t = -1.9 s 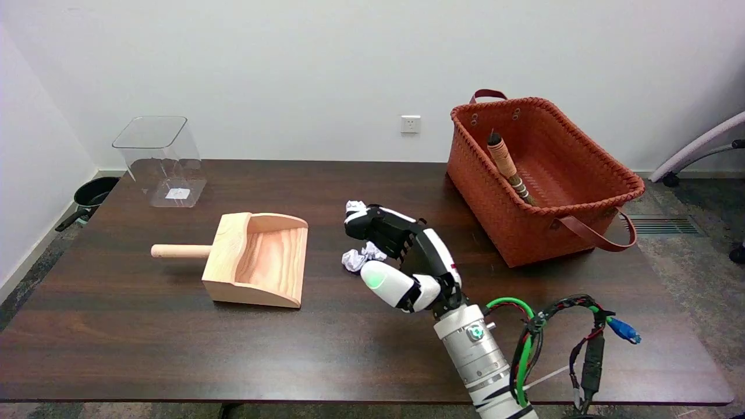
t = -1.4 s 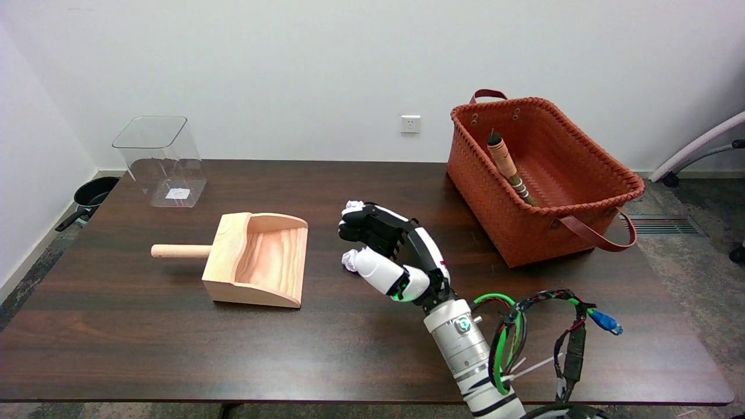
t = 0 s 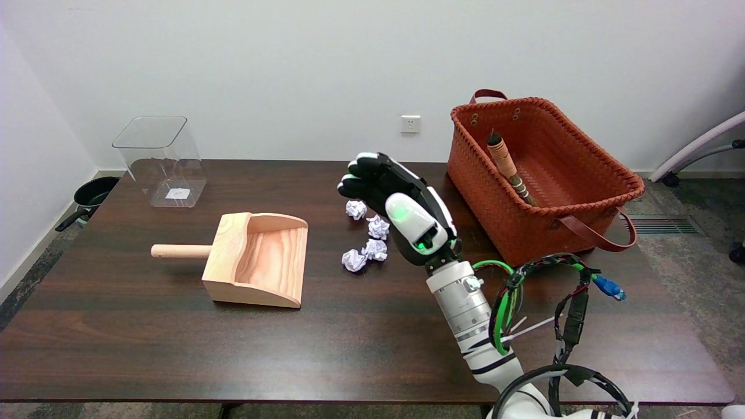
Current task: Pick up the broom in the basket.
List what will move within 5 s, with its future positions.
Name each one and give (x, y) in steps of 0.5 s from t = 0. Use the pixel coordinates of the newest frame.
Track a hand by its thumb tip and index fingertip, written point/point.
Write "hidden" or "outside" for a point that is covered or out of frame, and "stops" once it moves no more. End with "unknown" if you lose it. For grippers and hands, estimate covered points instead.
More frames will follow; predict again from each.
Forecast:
five-fingered robot hand: (390, 200)/(345, 179) (396, 186)/(338, 126) (399, 193)/(357, 101) (402, 200)/(376, 76) (421, 195)/(414, 70) (451, 181)/(463, 75) (469, 177)/(492, 90) (468, 187)/(492, 119) (462, 191)/(484, 131) (454, 191)/(471, 133) (451, 178)/(468, 149)

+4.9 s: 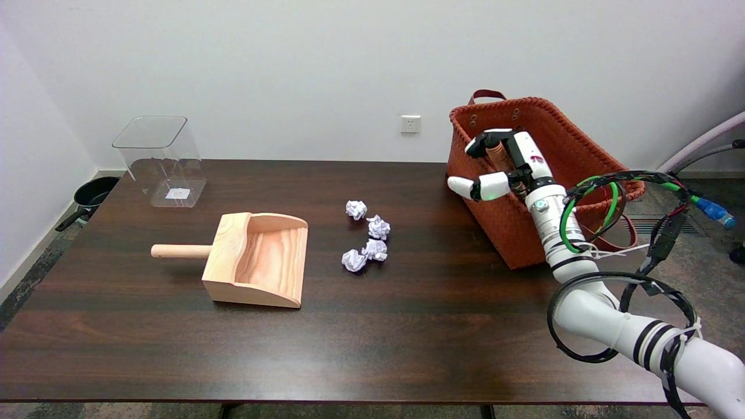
five-fingered robot hand: (449, 182)/(467, 150) (457, 164)/(473, 144) (464, 147)/(478, 137) (471, 129)/(484, 130) (463, 130)/(479, 122) (448, 148)/(468, 119) (447, 159)/(464, 124) (449, 169)/(464, 133) (454, 174)/(468, 136) (459, 174)/(475, 133) (465, 172)/(482, 130)

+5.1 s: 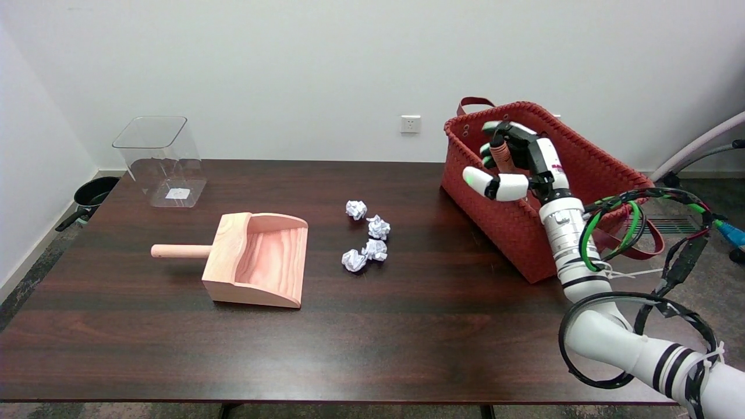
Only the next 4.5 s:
small broom with wooden handle: (520, 194) (533, 203) (533, 198) (531, 188) (524, 172) (510, 147) (496, 121) (487, 110) (478, 99) (471, 91)
five-fingered robot hand: (466, 172)/(483, 129) (482, 151)/(501, 152) (482, 142)/(498, 147) (483, 126)/(499, 131) (479, 102)/(496, 107) (470, 66)/(488, 72) (461, 30)/(480, 37) (455, 20)/(474, 25) (448, 10)/(468, 13) (443, 2)/(463, 3)

